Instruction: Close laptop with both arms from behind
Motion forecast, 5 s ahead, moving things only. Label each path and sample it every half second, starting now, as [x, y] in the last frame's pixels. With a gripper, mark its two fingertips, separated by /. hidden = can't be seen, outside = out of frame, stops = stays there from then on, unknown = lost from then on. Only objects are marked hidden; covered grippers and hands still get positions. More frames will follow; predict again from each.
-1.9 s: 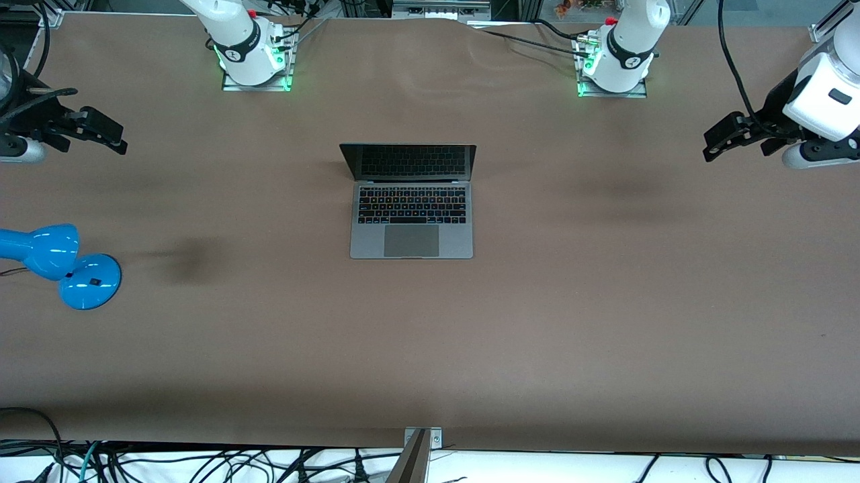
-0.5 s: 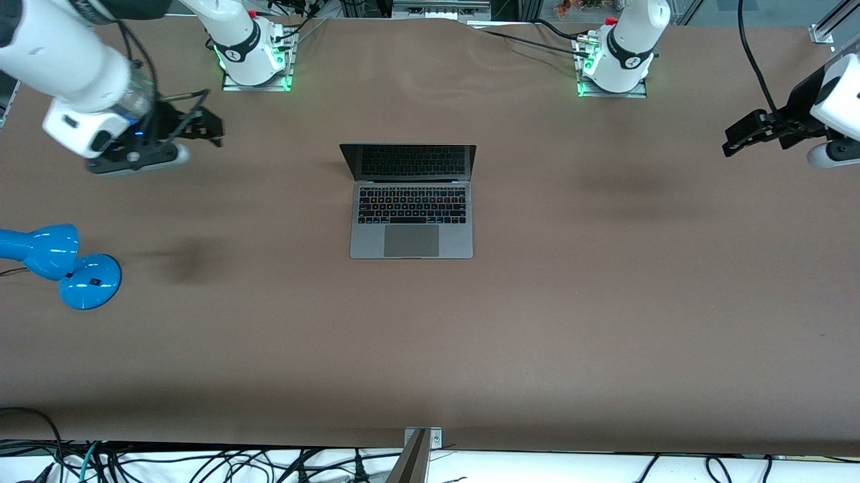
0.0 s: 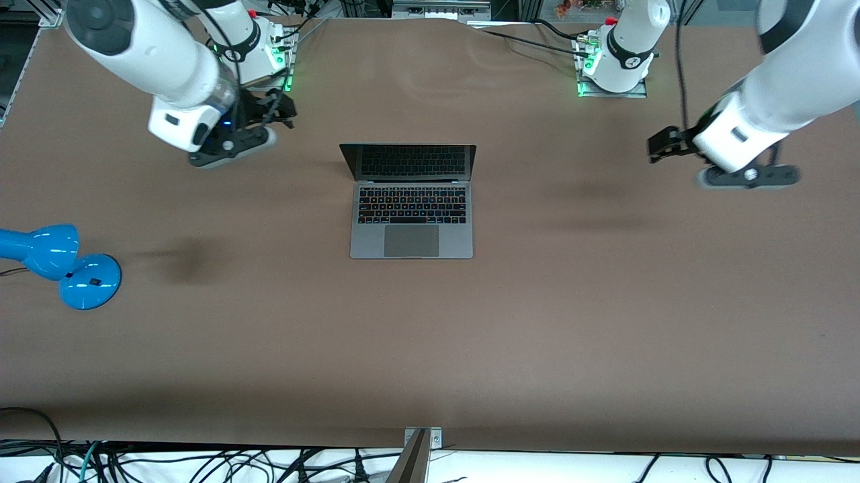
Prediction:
grey laptop: [410, 200] [410, 200] [410, 200] [410, 200] [410, 202] [411, 206] [411, 210] [411, 217] stops
robot's left gripper: [653, 158]/[703, 157] [579, 155]/[625, 152] [518, 134]/[561, 130] [484, 115]/[523, 105] [459, 101]/[493, 91] [453, 109]/[463, 105] [455, 117]/[456, 116] [452, 139]/[452, 139] [448, 162]/[449, 162] [453, 185]/[454, 185] [457, 202]/[458, 201]
robot's right gripper: [245, 141]/[289, 125] [292, 132]/[335, 124] [330, 127]/[348, 125] [352, 131]/[356, 131] [358, 137]/[361, 137] [364, 144]/[365, 144] [359, 158]/[360, 158] [356, 178]/[357, 178] [360, 194]/[361, 194] [360, 210]/[361, 210] [357, 227]/[358, 227]

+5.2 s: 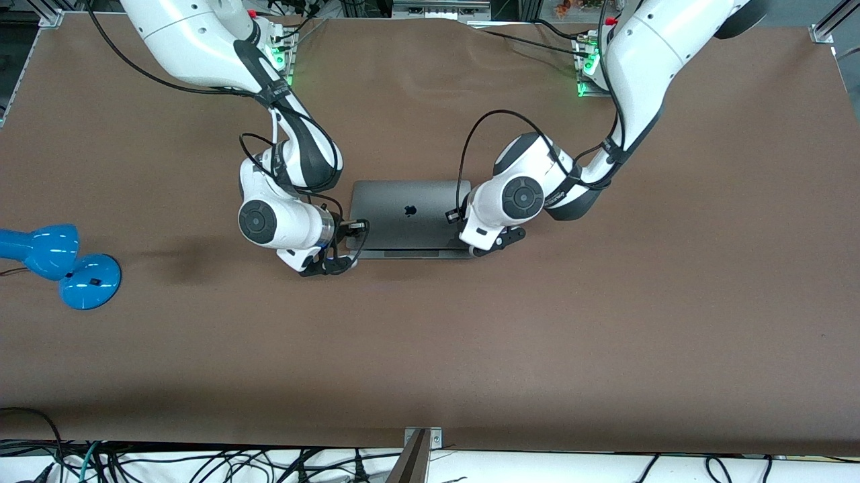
robot's left gripper: [462, 211]/[462, 211] [456, 225]/[456, 225] [455, 227]/[455, 227] [447, 239]/[466, 231] [470, 223]/[507, 213] [523, 216]/[566, 210] [580, 213]/[628, 210] [665, 189]/[720, 189] [666, 174]/[720, 176] [666, 162]/[720, 165] [677, 161]/[732, 165]
robot's right gripper: [355, 233]/[356, 233] [358, 242]/[359, 242] [359, 246]/[360, 246] [355, 250]/[367, 248] [341, 255]/[374, 247] [298, 226]/[337, 222] [234, 165]/[283, 166] [181, 137]/[234, 141] [123, 138]/[175, 149] [87, 139]/[137, 152] [77, 144]/[127, 159]

